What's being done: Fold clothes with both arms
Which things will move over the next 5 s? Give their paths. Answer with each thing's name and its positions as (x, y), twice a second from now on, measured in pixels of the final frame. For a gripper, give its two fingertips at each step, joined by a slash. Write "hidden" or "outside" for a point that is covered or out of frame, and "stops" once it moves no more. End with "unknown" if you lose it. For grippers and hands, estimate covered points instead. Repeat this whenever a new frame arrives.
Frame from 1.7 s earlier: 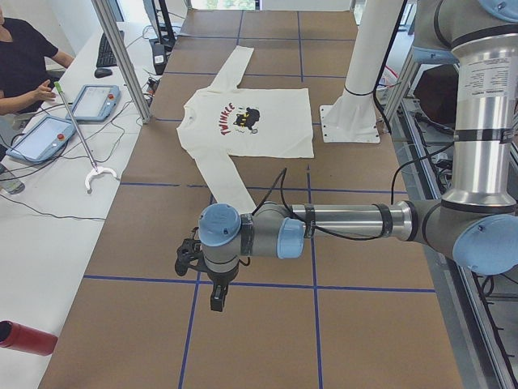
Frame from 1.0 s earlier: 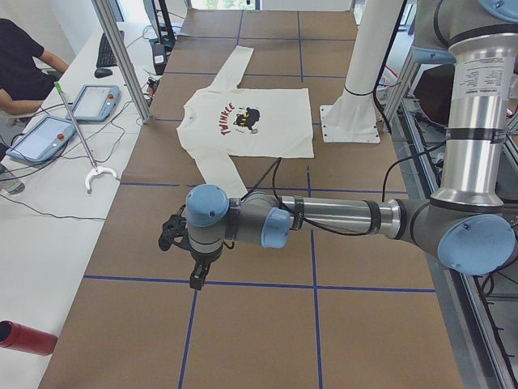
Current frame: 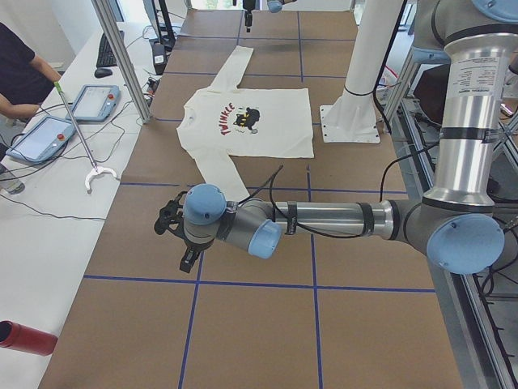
robot's right gripper: (249, 32)/(247, 26) (250, 40)/(248, 34) (248, 46)/(247, 39) (249, 50)/(247, 43) (249, 51)/(247, 44) (249, 51)/(247, 46) (247, 50)/(247, 48) (243, 49)/(243, 48) (229, 51)/(229, 51) (212, 63)/(212, 63) (208, 95)/(208, 94)

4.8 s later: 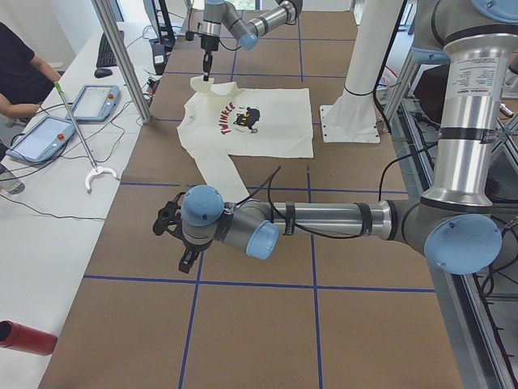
robot's left gripper: (189, 264)/(203, 238) (190, 265)/(204, 238) (190, 265)/(204, 238) (189, 265)/(203, 238) (191, 256)/(202, 230) (216, 242)/(219, 218) (239, 232)/(234, 209) (255, 232)/(248, 212) (255, 242)/(248, 222) stops
robot's right gripper: (206, 82)/(206, 82) (212, 110)/(212, 110) (215, 119)/(215, 118) (223, 129)/(224, 127) (218, 122)/(221, 117) (219, 86)/(222, 78) (228, 53)/(227, 44) (236, 41)/(233, 33) stops

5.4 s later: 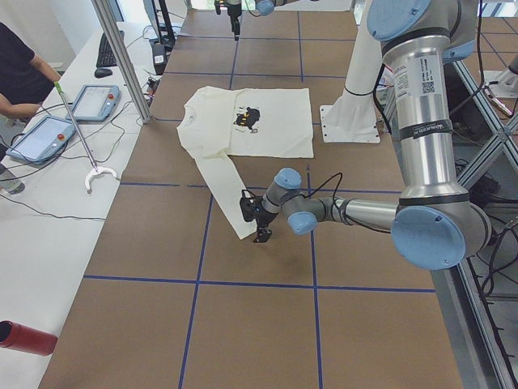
cream long-sleeved shirt: (242, 135) (242, 135) (242, 135) (242, 135) (242, 134) (242, 131) (243, 128) (244, 125) stops
robot's left gripper: (255, 241)/(249, 222) (254, 241)/(250, 224) (253, 239)/(250, 227) (251, 231)/(251, 229) (251, 210)/(251, 209) (234, 168)/(234, 168) (213, 106)/(213, 106) (206, 72)/(206, 72) (211, 78)/(211, 77) (221, 78)/(220, 73) (222, 87)/(222, 72)
robot's right gripper: (237, 40)/(234, 32) (237, 40)/(234, 32) (237, 40)/(234, 32) (237, 40)/(234, 32) (238, 40)/(235, 32) (246, 35)/(244, 26) (252, 33)/(251, 25) stops

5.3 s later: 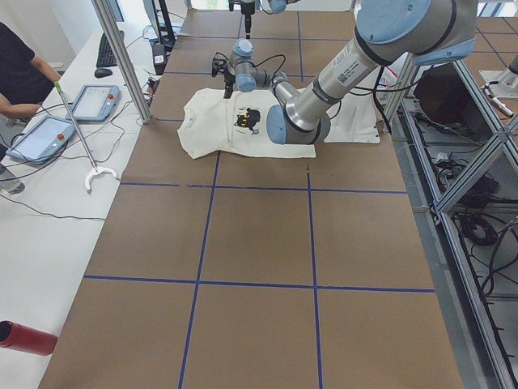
robot's left gripper: (225, 99)/(227, 84) (238, 120)/(243, 105) (249, 131)/(255, 116) (250, 131)/(256, 116) (250, 130)/(256, 115) (250, 129)/(256, 114) (250, 129)/(256, 114) (250, 129)/(256, 114) (250, 130)/(256, 114) (277, 145)/(276, 128) (304, 154)/(299, 139)
robot's right gripper: (249, 39)/(249, 32) (262, 57)/(263, 50) (289, 82)/(290, 74) (301, 92)/(302, 84) (302, 94)/(303, 85) (303, 95)/(304, 87) (304, 95)/(305, 91) (304, 93)/(304, 92) (304, 92)/(304, 92) (301, 87)/(301, 87) (297, 85)/(297, 85)

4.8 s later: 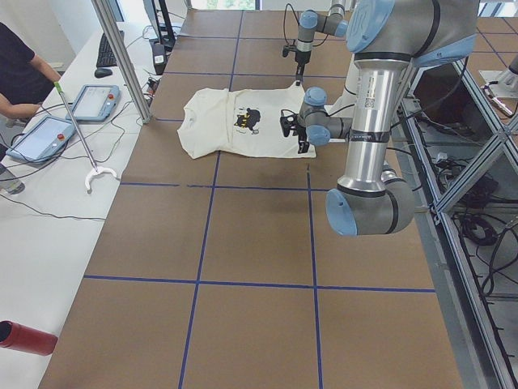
cream long-sleeved shirt: (245, 122) (245, 122) (245, 122) (245, 122) (245, 122) (245, 122) (255, 120) (270, 117) (279, 116) (271, 117) (264, 119)
robot's left gripper: (299, 153)/(294, 137) (311, 159)/(305, 144) (315, 163)/(310, 149) (315, 163)/(310, 151) (314, 161)/(311, 153) (313, 157)/(313, 156) (314, 143)/(314, 142) (327, 127)/(327, 126) (346, 116)/(346, 116) (335, 115)/(335, 114) (309, 119)/(309, 118)
robot's right gripper: (298, 86)/(298, 85) (297, 86)/(297, 85) (297, 86)/(297, 85) (297, 86)/(297, 85) (297, 85)/(297, 85) (296, 85)/(297, 85) (298, 81)/(298, 80) (312, 62)/(312, 62) (327, 54)/(327, 54) (310, 58)/(310, 58) (283, 52)/(283, 52)

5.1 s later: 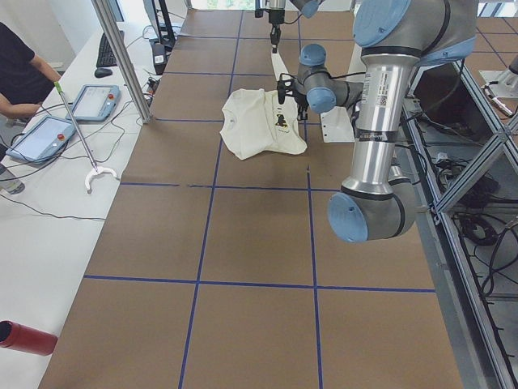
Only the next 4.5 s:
robot's left gripper: (301, 120)/(301, 119) (268, 120)/(268, 119) (253, 127)/(252, 127) (241, 142)/(241, 142) (238, 144)/(238, 144) (238, 142)/(238, 141) (238, 144)/(236, 138) (239, 140)/(235, 123) (239, 136)/(235, 119) (240, 136)/(236, 119)
robot's right gripper: (277, 53)/(277, 53) (258, 62)/(258, 62) (245, 68)/(246, 68) (240, 73)/(240, 72) (237, 75)/(237, 75) (237, 76)/(237, 76) (236, 78)/(239, 75) (243, 78)/(248, 73) (263, 88)/(268, 81) (273, 90)/(278, 83)

